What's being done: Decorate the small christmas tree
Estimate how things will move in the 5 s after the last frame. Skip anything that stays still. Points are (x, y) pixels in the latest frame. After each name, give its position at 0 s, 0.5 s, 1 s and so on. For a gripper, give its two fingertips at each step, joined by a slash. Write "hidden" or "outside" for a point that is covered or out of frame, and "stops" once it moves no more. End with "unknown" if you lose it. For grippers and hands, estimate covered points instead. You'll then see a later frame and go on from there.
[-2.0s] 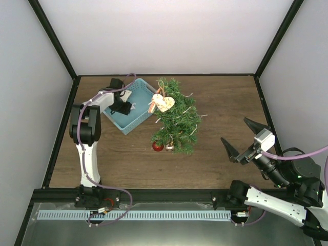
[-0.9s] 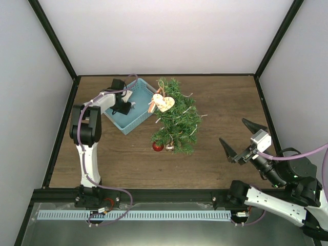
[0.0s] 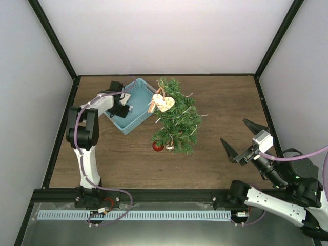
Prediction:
silver Merry Christmas ornament: (127, 108) hidden hidden (115, 90) (114, 95) (111, 104) (110, 109) (109, 111) (109, 113) (109, 117) (122, 127)
robot's left gripper: (120, 112)/(125, 114) (117, 106)/(124, 108) (112, 96)/(119, 97) (108, 95)/(116, 97) (107, 99)/(115, 102) (104, 108)/(112, 112) (104, 113)/(112, 119) (104, 114)/(112, 120) (105, 114)/(112, 120) (106, 115)/(113, 122) (106, 115)/(120, 133)
robot's right gripper: (221, 138)/(244, 119) (219, 139)/(241, 119) (204, 126)/(225, 107) (167, 106)/(178, 90) (118, 108)/(124, 101) (107, 120)/(112, 115) (107, 115)/(115, 108) (105, 116)/(113, 109) (114, 110)/(125, 101) (106, 117)/(113, 111) (114, 120)/(114, 120)

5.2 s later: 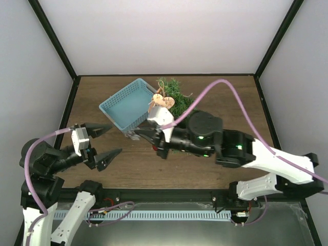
silver Merry Christmas ornament: (133, 135) (142, 156) (139, 152) (149, 153) (155, 143) (150, 141) (147, 145) (149, 147) (149, 143) (149, 134) (154, 132)
robot's left gripper: (113, 126)/(122, 149) (129, 146)/(125, 164) (132, 145)/(131, 152) (132, 135)/(130, 153) (132, 132)/(132, 138) (135, 130)/(134, 134) (141, 129)/(139, 131) (144, 132)/(143, 134) (144, 133)/(143, 133) (141, 122)/(140, 123) (146, 122)/(146, 122)
robot's right gripper: (135, 131)/(135, 131) (143, 154)/(143, 153) (139, 151)/(139, 150) (152, 160)/(152, 160) (158, 151)/(158, 151) (152, 150)/(152, 150) (150, 155)/(150, 155) (151, 156)/(151, 156) (155, 156)/(152, 154) (165, 161)/(169, 145) (172, 139)/(179, 128)

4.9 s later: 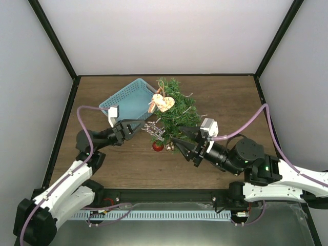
silver Merry Christmas ornament: (154, 131) (158, 134) (158, 133) (160, 133) (161, 132) stops
robot's left gripper: (145, 122)/(145, 122) (149, 126)/(149, 126) (149, 124)/(149, 124) (151, 124)/(151, 124) (153, 124)/(153, 124) (154, 122)/(154, 122) (155, 122)/(154, 122) (155, 123)/(155, 123) (156, 120)/(155, 120) stops
robot's right gripper: (172, 140)/(179, 129) (171, 139)/(182, 125) (172, 139)/(185, 123) (172, 140)/(186, 123) (171, 140)/(186, 124) (171, 140)/(186, 124) (172, 141)/(186, 124) (173, 141)/(187, 124) (173, 140)/(188, 124) (174, 141)/(189, 124) (176, 140)/(192, 123)

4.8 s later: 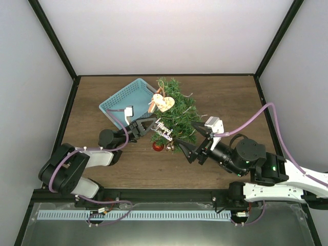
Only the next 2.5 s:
robot's left gripper: (156, 118)/(156, 118) (157, 117)/(156, 119) (149, 117)/(148, 120) (105, 89)/(117, 97) (101, 115)/(116, 123) (105, 124)/(118, 132)
robot's right gripper: (176, 141)/(191, 123) (177, 141)/(192, 123) (180, 140)/(197, 122) (189, 137)/(207, 122) (216, 132)/(231, 125) (214, 135)/(231, 131)

